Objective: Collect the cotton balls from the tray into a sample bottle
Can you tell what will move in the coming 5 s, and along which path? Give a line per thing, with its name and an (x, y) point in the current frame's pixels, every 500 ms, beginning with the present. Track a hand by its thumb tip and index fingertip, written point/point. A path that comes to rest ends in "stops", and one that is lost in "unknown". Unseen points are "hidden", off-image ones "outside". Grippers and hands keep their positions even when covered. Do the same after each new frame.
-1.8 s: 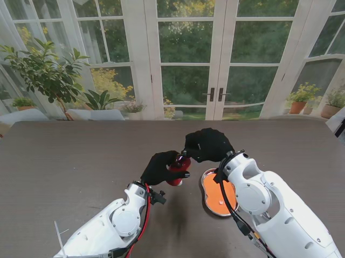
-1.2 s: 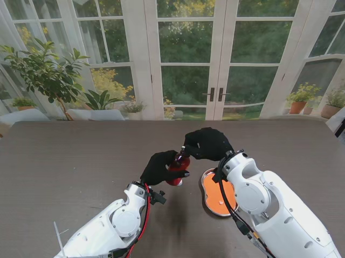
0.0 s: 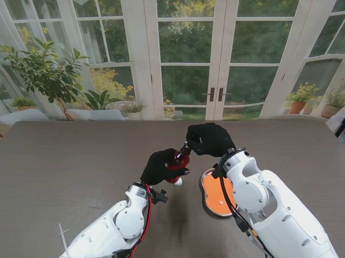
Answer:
dark red sample bottle: (178, 165) (178, 164) (178, 162) (177, 161) (177, 161) (175, 161) (170, 163) (167, 166) (166, 169) stops
left black-gloved robot hand: (188, 171)/(177, 152) (188, 171)/(177, 151) (188, 169)/(176, 150) (188, 168)/(176, 149) (188, 168)/(176, 149) (185, 169)/(174, 149) (180, 171)/(169, 150) (177, 175)/(167, 153) (175, 177)/(166, 155) stops
right black-gloved robot hand: (187, 145)/(187, 140) (188, 144)/(188, 140) (188, 146)/(188, 141) (189, 147)/(188, 141) (190, 145)/(190, 140) (197, 152)/(196, 145) (210, 173)/(208, 163) (217, 186)/(213, 176) (221, 194)/(217, 185) (221, 200)/(218, 191) (222, 204)/(219, 196)

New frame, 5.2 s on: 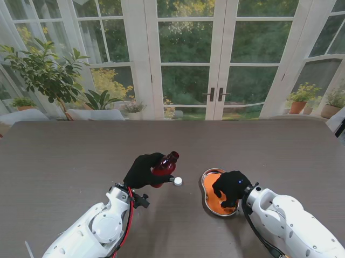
right black-gloved robot hand: (222, 205)/(219, 197) (222, 206)/(219, 198) (221, 206)/(219, 199) (220, 209)/(219, 201) (220, 206)/(220, 201) (221, 205)/(219, 200) (222, 206)/(220, 202) (221, 203)/(220, 199) (221, 200)/(220, 197) (220, 197)/(219, 194) (219, 192)/(219, 188)

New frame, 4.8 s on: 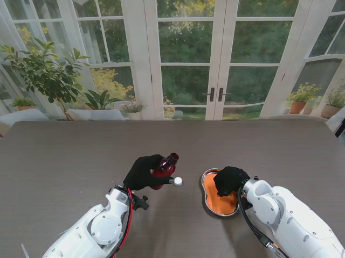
dark red sample bottle: (164, 171) (164, 172) (167, 173) (169, 174) (171, 173) (173, 172) (175, 170) (176, 169) stops
small white cotton ball: hidden hidden hidden hidden (205, 156) (194, 151) (187, 151) (185, 152) (184, 152) (184, 151) (183, 149)
left black-gloved robot hand: (173, 181)/(165, 158) (174, 181)/(165, 159) (176, 182)/(167, 160) (178, 182)/(169, 161) (180, 182)/(172, 160) (182, 180)/(174, 159) (184, 178)/(176, 157) (185, 177)/(177, 156) (186, 176)/(177, 155) stops
right black-gloved robot hand: (218, 195)/(218, 191) (219, 188)/(219, 184) (218, 178)/(218, 175) (215, 168)/(215, 165) (206, 157)/(206, 153) (195, 153)/(195, 149) (188, 153)/(187, 149) (186, 153)/(186, 149) (185, 153)/(185, 149) (185, 152)/(185, 148) (185, 151)/(185, 146)

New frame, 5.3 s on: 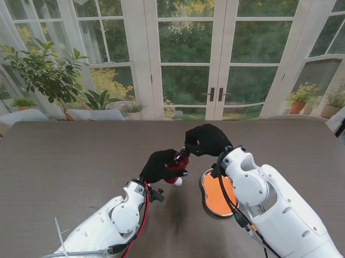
dark red sample bottle: (177, 166) (177, 164) (176, 162) (176, 161) (176, 160) (177, 159) (174, 159) (164, 164) (160, 170) (158, 171) (156, 171)
left black-gloved robot hand: (187, 173)/(177, 152) (187, 171)/(176, 150) (187, 169)/(176, 148) (187, 168)/(176, 147) (188, 167)/(176, 146) (188, 166)/(175, 145) (184, 167)/(172, 146) (174, 172)/(164, 151) (170, 179)/(161, 157) (167, 180)/(160, 158) (165, 180)/(157, 158)
right black-gloved robot hand: (185, 149)/(185, 145) (185, 147)/(184, 143) (184, 146)/(183, 142) (182, 145)/(182, 141) (182, 144)/(182, 141) (184, 142)/(184, 138) (188, 140)/(189, 134) (187, 155)/(188, 143) (183, 172)/(182, 159) (180, 176)/(178, 164) (180, 181)/(178, 168)

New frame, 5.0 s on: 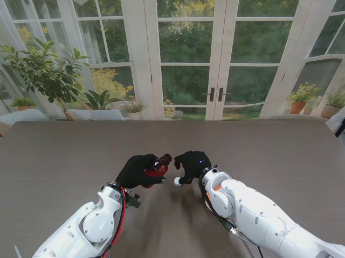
right black-gloved robot hand: (180, 181)/(178, 168) (178, 184)/(177, 172) (178, 185)/(177, 174) stops

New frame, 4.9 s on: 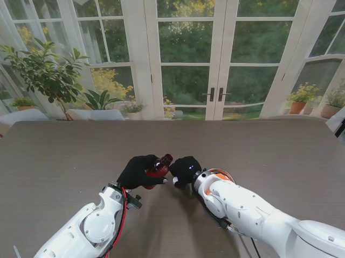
white bottle cap: (177, 181) (176, 181) (178, 180) (177, 177) (180, 166) (185, 152) (181, 153) (176, 155) (173, 156) stops
right black-gloved robot hand: (176, 185)/(175, 176) (175, 185)/(175, 176) (176, 184)/(176, 175) (176, 181)/(176, 173) (177, 170)/(180, 161) (182, 156)/(187, 147) (179, 158)/(182, 149) (175, 159)/(178, 150) (172, 160)/(174, 151) stops

